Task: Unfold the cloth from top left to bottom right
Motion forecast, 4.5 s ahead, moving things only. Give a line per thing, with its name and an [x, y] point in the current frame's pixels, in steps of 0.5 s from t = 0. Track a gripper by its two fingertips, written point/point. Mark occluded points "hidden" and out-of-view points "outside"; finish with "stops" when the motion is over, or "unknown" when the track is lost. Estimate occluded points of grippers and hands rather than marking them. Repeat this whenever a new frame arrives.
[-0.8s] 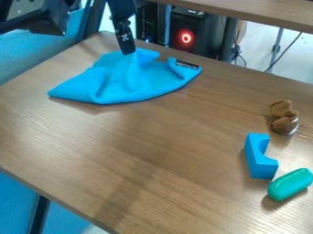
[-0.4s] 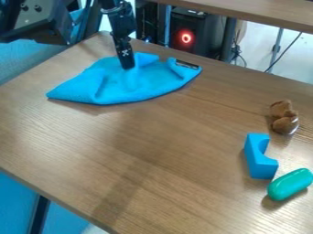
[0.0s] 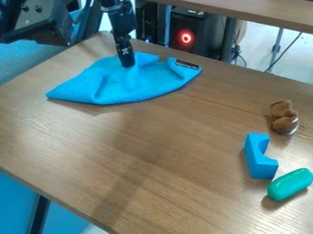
blue cloth: [125, 81] [124, 81] [124, 80] [129, 85] [131, 88] [131, 93] [133, 103] [129, 123] [132, 136] [132, 139]
black robot gripper: [129, 67]/[127, 64] [128, 68]/[126, 65] [127, 69]/[125, 66] [132, 66]/[129, 63] [134, 70]/[132, 67] [145, 91]/[142, 88] [162, 145]/[159, 138] [169, 177]/[160, 169] [182, 187]/[169, 181] [169, 175]/[162, 175]

